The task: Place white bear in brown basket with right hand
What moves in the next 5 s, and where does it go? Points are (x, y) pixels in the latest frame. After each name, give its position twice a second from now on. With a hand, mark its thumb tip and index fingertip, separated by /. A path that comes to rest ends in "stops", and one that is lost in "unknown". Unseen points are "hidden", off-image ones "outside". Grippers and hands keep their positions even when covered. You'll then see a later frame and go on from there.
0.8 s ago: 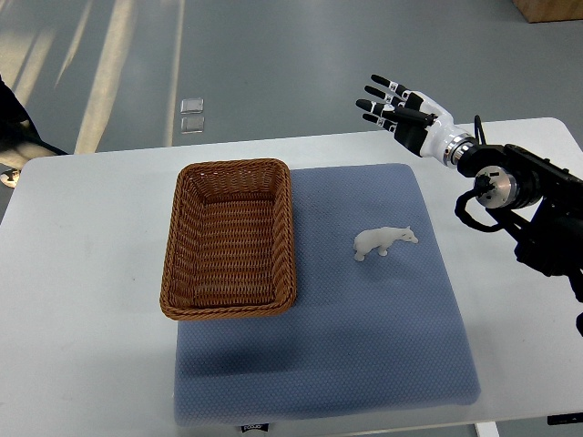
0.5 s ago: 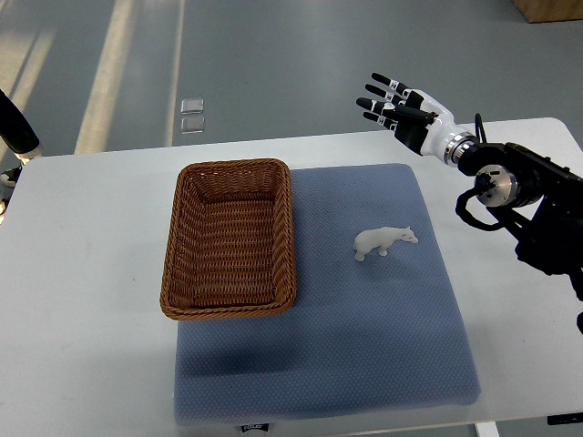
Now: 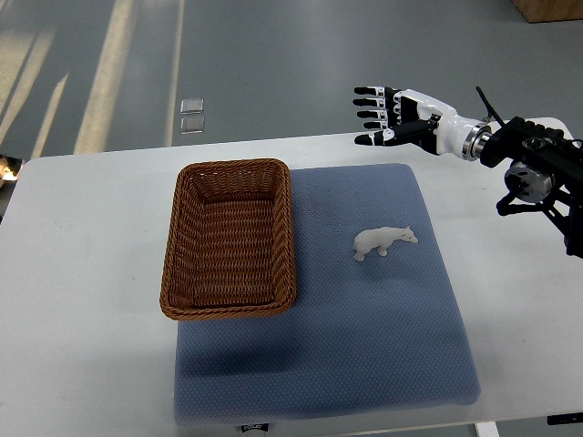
white toy bear: (384, 241) (384, 241) (384, 241) (384, 241) (384, 241) (384, 241) (382, 241) (363, 201) (280, 206) (243, 231) (255, 254)
black and white robot hand: (355, 140)/(354, 90) (370, 214)/(331, 155) (373, 235)/(334, 178) (376, 250)/(339, 200) (378, 251)/(345, 214) (377, 249)/(352, 225) (372, 247)/(352, 233) (356, 209)/(335, 194) (274, 215)/(252, 193) (231, 212)/(199, 163) (260, 182)/(243, 114)

